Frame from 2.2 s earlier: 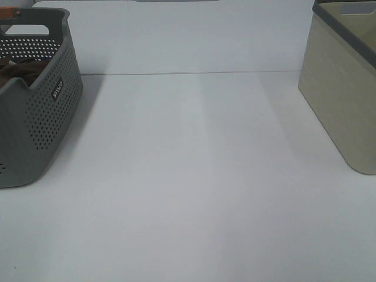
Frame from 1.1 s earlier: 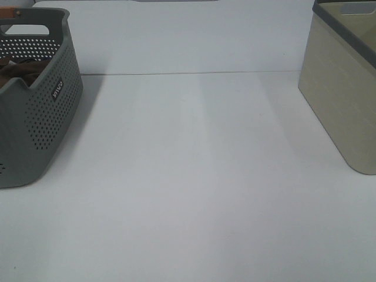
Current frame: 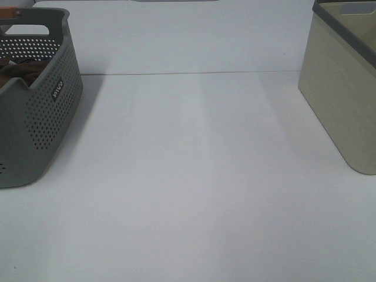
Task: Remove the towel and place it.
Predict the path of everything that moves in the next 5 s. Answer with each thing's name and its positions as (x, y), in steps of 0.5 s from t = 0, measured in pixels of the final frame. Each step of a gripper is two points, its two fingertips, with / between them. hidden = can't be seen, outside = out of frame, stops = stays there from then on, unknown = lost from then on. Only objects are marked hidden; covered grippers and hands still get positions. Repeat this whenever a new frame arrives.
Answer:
left gripper: outside outside outside outside outside outside outside outside (0, 36)/(11, 39) (0, 48)/(19, 51) (1, 56)/(19, 59)

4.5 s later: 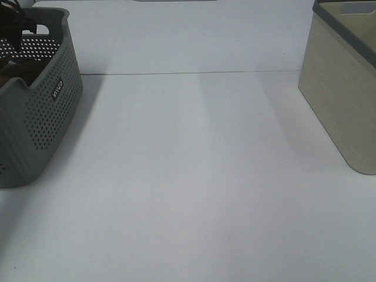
brown towel: (20, 73) (20, 73) (20, 73) (20, 67) (21, 60) (21, 52) (45, 41) (75, 35) (106, 49) (131, 60) (133, 60)
left gripper: (0, 48)/(19, 52) (1, 57)/(19, 59) (2, 66)/(19, 66) outside outside outside outside outside outside outside outside

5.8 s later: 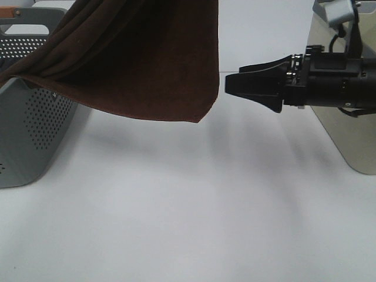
brown towel: (136, 60) (137, 60) (139, 56) (149, 43) (157, 35) (184, 63) (221, 94) (217, 80) (199, 26) (206, 44) (207, 54)
right gripper: (226, 85)/(240, 71) (191, 105)/(213, 88) (199, 96)/(201, 92) (214, 67)/(216, 62) outside outside outside outside outside outside outside

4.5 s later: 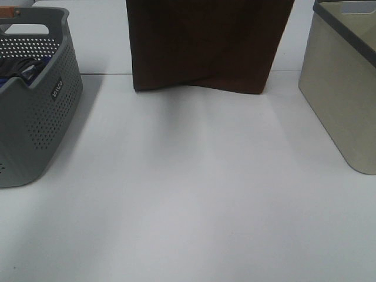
brown towel: (206, 43) (207, 53) (209, 93) (211, 137) (211, 193) (210, 199) stops
left gripper: outside outside outside (93, 146)/(100, 147) (107, 266)/(115, 267) (106, 281)/(125, 281) (78, 269)/(142, 271) (70, 173)/(131, 190) (84, 113)/(136, 116) (101, 96)/(144, 96) (116, 88)/(152, 86)
right gripper: outside outside outside (365, 170)/(371, 171) (371, 244)/(375, 246) outside (348, 266)/(374, 268) (323, 171)/(362, 168) (282, 118)/(314, 117) (256, 97)/(280, 94) (239, 89)/(258, 84)

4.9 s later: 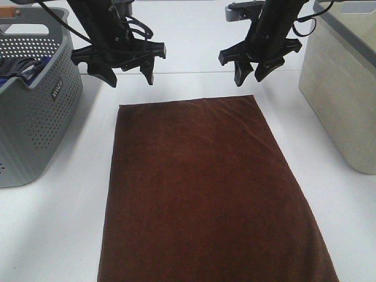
brown towel: (209, 199) (209, 199) (209, 199) (209, 199) (210, 199) (211, 199) (211, 199) (208, 199) (200, 190) (193, 179) (190, 173)
left gripper: (114, 87)/(151, 85) (120, 92)/(157, 90) (120, 92)/(156, 91) (120, 92)/(156, 91) (122, 96)/(153, 96) (120, 101)/(147, 102) (120, 109)/(141, 108) (129, 106)/(138, 106) (138, 80)/(141, 80) (137, 58)/(141, 58) (134, 53)/(138, 53)
right gripper: (239, 86)/(258, 82) (239, 95)/(257, 90) (244, 98)/(263, 95) (241, 104)/(254, 102) (247, 105)/(254, 104) (251, 105)/(255, 105) (251, 106)/(255, 105) (252, 105)/(255, 105) (253, 84)/(256, 83) (249, 61)/(252, 60) (243, 51)/(247, 51)

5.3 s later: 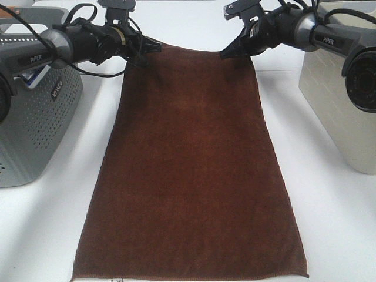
brown towel: (190, 175) (190, 183) stops
left gripper: (137, 62)/(141, 62) (127, 57)/(143, 56) (133, 45)/(149, 44) outside outside outside outside outside outside outside outside
right gripper: (243, 58)/(246, 57) (242, 58)/(262, 54) (243, 55)/(264, 51) outside outside outside (354, 37)/(375, 35) outside outside outside outside

